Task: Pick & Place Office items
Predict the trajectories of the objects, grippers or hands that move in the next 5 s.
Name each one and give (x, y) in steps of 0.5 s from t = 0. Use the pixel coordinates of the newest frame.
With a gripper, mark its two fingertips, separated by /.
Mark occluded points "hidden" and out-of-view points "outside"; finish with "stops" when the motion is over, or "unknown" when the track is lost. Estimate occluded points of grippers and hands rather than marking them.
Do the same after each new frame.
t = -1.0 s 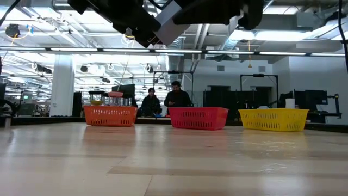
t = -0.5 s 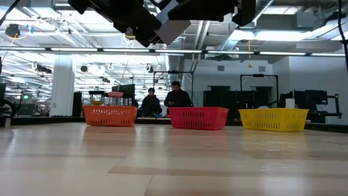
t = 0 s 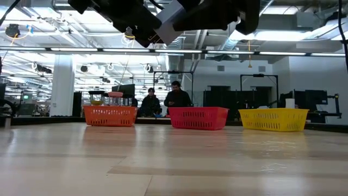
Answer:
small white box: (170, 23) (170, 22) (171, 23) (180, 31) (222, 51) (264, 71) (276, 85) (268, 94) (263, 103) (264, 112) (265, 117)
robot's left gripper: (169, 39)/(159, 26) (169, 39)/(160, 25) (169, 39)/(160, 24) (172, 40)/(161, 24) (173, 43)/(165, 30) (173, 43)/(165, 29) (174, 42)/(166, 28) (174, 41)/(166, 27) (174, 41)/(166, 27) (174, 41)/(166, 27) (170, 25)/(163, 8)
robot's right gripper: (174, 26)/(164, 17) (170, 25)/(163, 17) (171, 25)/(164, 18) (174, 30)/(167, 24) (206, 63)/(200, 58) (267, 85)/(262, 81) (271, 81)/(267, 76) (268, 97)/(264, 93) (259, 103)/(256, 99) (260, 105)/(257, 98) (258, 87)/(255, 82)

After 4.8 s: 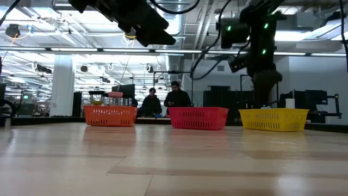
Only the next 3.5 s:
robot's left gripper: (174, 41)/(167, 27) outside outside (103, 18)/(95, 6) (102, 29)/(95, 17) (102, 31)/(93, 19) stops
robot's right gripper: (259, 103)/(257, 97) (255, 46)/(254, 47) (271, 14)/(266, 23) (283, 15)/(276, 27) (284, 21)/(273, 32) (282, 36)/(272, 45) stops

